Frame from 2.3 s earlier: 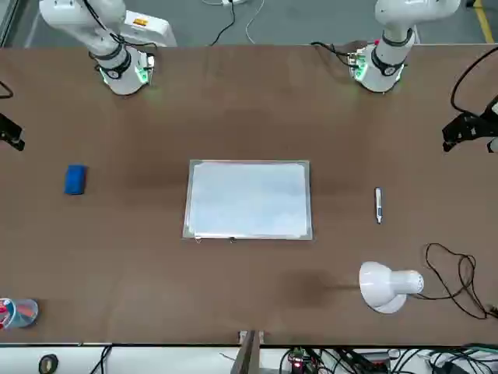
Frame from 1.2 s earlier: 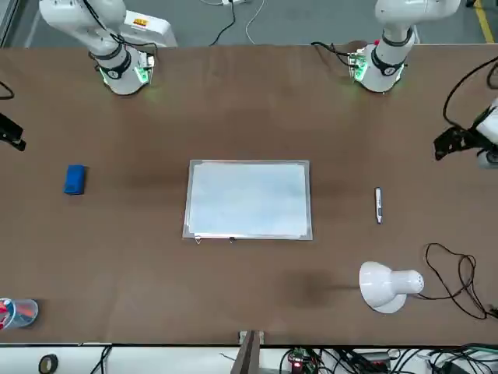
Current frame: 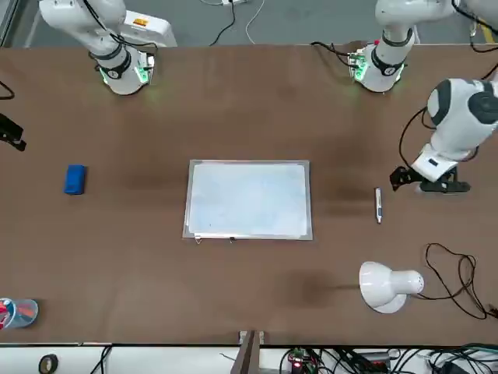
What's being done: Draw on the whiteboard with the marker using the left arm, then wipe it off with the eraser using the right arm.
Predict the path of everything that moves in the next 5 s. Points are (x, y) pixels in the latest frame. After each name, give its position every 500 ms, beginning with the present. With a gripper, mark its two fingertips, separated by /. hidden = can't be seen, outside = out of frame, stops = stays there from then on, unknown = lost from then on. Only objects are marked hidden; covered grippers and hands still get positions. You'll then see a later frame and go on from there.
white marker pen: (378, 205) (378, 205) (378, 205) (378, 205) (378, 205) (378, 205) (378, 205) (378, 205) (378, 206) (361, 204) (345, 203)
right gripper: (395, 191)/(391, 182) (383, 197)/(379, 189) (379, 200)/(375, 192) (379, 200)/(374, 195) (381, 199)/(372, 196) (382, 199)/(373, 197) (381, 199)/(374, 198) (381, 199)/(375, 198) (381, 199)/(376, 199) (364, 197)/(358, 197) (346, 195)/(341, 195)

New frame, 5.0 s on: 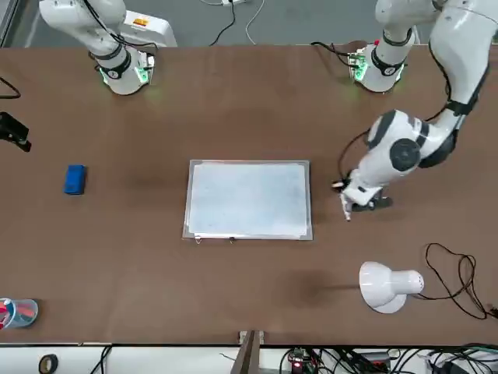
white marker pen: (345, 203) (307, 194) (269, 186) (247, 183) (236, 185) (224, 187) (224, 189) (225, 191) (227, 194) (229, 198) (233, 197)
right gripper: (346, 195)/(341, 195) (307, 188)/(303, 186) (268, 181)/(266, 177) (245, 180)/(243, 174) (233, 182)/(231, 177) (220, 185)/(219, 179) (221, 187)/(220, 182) (221, 190)/(220, 185) (223, 194)/(222, 188) (225, 197)/(224, 192) (228, 196)/(227, 191)

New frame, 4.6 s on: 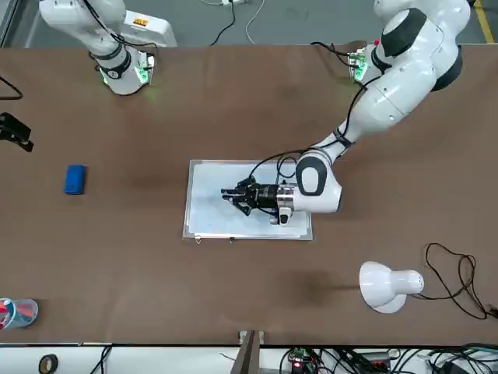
white marker pen: (230, 199) (233, 197) (237, 198) (239, 202) (240, 206) (244, 205) (265, 204) (306, 209) (346, 213) (371, 214) (383, 210)
left gripper: (30, 152)/(33, 145) (30, 152)/(33, 145) (31, 152)/(34, 145) (31, 151)/(34, 144) (32, 151)/(35, 144) (33, 151)/(36, 144) (30, 150)/(33, 144) (21, 151)/(23, 144) (11, 151)/(12, 145) (7, 158)/(8, 152) (9, 167)/(10, 161)
right gripper: (225, 198)/(224, 192) (229, 196)/(228, 190) (232, 196)/(231, 191) (234, 201)/(234, 195) (235, 205)/(235, 199) (242, 203)/(241, 198) (265, 201)/(263, 197) (306, 204)/(303, 201) (348, 207)/(343, 206) (373, 207)/(367, 207) (385, 203)/(380, 203)

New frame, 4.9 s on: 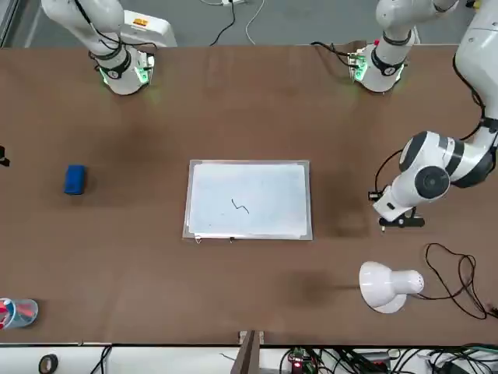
white marker pen: (382, 212) (387, 203) stops
left gripper: (8, 166)/(9, 161) (12, 171)/(14, 164) (28, 177)/(29, 169) (43, 183)/(44, 173) (55, 186)/(56, 176) (61, 185)/(62, 175) (65, 185)/(66, 175) (71, 185)/(72, 173) (75, 183)/(77, 171) (78, 181)/(79, 169) (80, 181)/(82, 169)
right gripper: (384, 205)/(379, 205) (390, 197)/(384, 197) (390, 196)/(384, 196) (389, 195)/(384, 195) (390, 194)/(382, 194) (390, 198)/(379, 198) (395, 210)/(386, 206) (410, 198)/(404, 191) (426, 175)/(422, 164) (431, 160)/(427, 150) (434, 151)/(431, 142)

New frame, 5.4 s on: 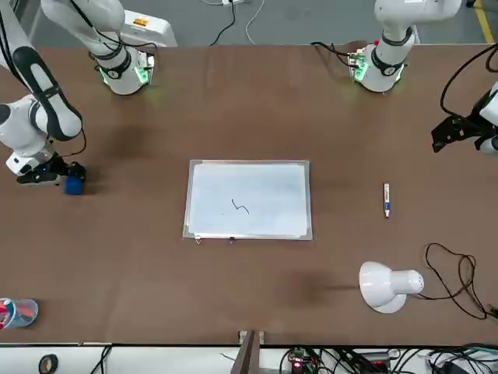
blue eraser: (75, 179) (75, 179) (75, 179) (74, 179) (77, 181) (89, 184) (114, 188) (144, 188) (176, 185) (200, 186) (210, 189)
left gripper: (82, 182)/(84, 170) (76, 182)/(84, 173) (70, 182)/(83, 177) (64, 182)/(83, 181) (67, 182)/(85, 182) (79, 186)/(98, 185) (104, 190)/(122, 189) (134, 189)/(153, 189) (166, 186)/(184, 186) (190, 187)/(209, 187) (200, 190)/(218, 191)
right gripper: (436, 152)/(433, 143) (435, 152)/(432, 143) (435, 152)/(432, 143) (434, 153)/(431, 143) (435, 153)/(432, 143) (435, 153)/(432, 143) (437, 153)/(434, 143) (440, 153)/(437, 144) (444, 155)/(441, 146) stops

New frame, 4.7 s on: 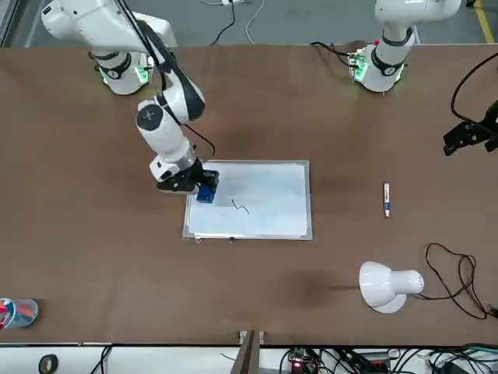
blue eraser: (208, 187) (211, 191) (214, 195) (217, 196) (223, 197) (237, 198) (247, 199) (256, 198) (260, 197) (244, 201) (225, 202)
left gripper: (198, 188)/(216, 189) (201, 191)/(219, 192) (205, 195)/(223, 196) (208, 196)/(226, 198) (214, 197)/(232, 199) (227, 197)/(245, 199) (238, 197)/(256, 200) (247, 197)/(265, 200) (251, 196)/(268, 199) (236, 201)/(253, 204) (216, 203)/(234, 206)

